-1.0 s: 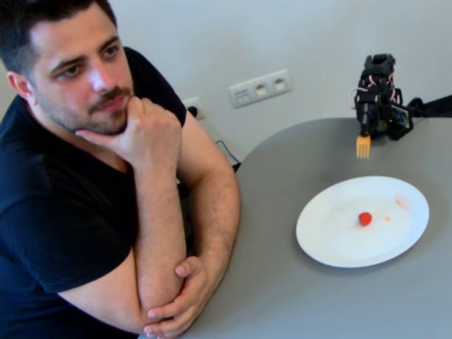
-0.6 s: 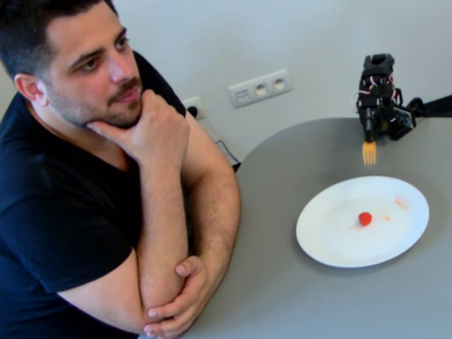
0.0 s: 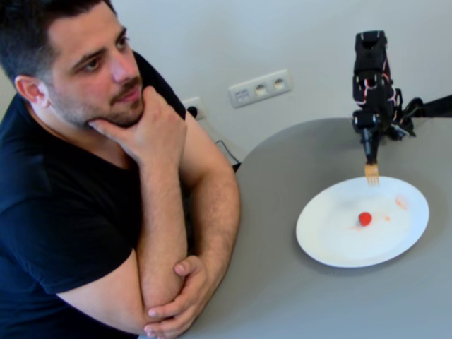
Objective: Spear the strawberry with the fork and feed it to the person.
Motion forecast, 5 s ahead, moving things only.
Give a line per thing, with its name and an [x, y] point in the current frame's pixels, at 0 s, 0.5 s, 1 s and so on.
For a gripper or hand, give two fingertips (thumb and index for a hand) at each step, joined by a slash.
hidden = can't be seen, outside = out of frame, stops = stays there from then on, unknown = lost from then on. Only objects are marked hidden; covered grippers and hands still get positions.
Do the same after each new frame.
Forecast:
red strawberry: [365, 219] [365, 219] [365, 219] [365, 221] [361, 225] [360, 223] [358, 218] [358, 217] [357, 216] [341, 194] [303, 139]
orange plastic fork: [371, 172] [371, 187] [361, 194] [362, 202] [360, 208] [358, 207] [352, 182] [354, 195] [355, 204] [342, 185] [308, 129]
black robot gripper: [369, 165]/[374, 165] [369, 180]/[374, 180] [358, 186]/[363, 186] [360, 194]/[365, 194] [358, 200]/[363, 200] [355, 199]/[360, 199] [349, 174]/[354, 174] [351, 187]/[356, 187] [351, 198]/[356, 198] [340, 179]/[345, 180] [308, 121]/[313, 123]
human hand on the right: [90, 123]/[146, 89] [137, 117]/[160, 112] [192, 129]/[225, 143] [189, 132]/[222, 144] stops
human hand on the left: [175, 268]/[149, 312] [173, 270]/[150, 309] [159, 262]/[136, 305] [159, 266]/[140, 310] [159, 269]/[141, 312] stops

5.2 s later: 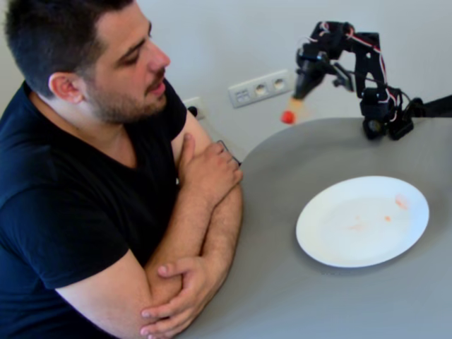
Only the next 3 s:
red strawberry: [288, 117] [242, 88] [229, 97] [216, 105] hidden hidden hidden
orange plastic fork: [295, 106] [254, 82] [240, 90] [227, 97] [251, 101] [299, 102] [347, 102]
black robot gripper: [295, 97]/[300, 100] [258, 74]/[261, 79] [245, 82]/[248, 87] [232, 90]/[235, 95] [254, 94]/[257, 97] [299, 94]/[303, 96] [344, 95]/[349, 95]

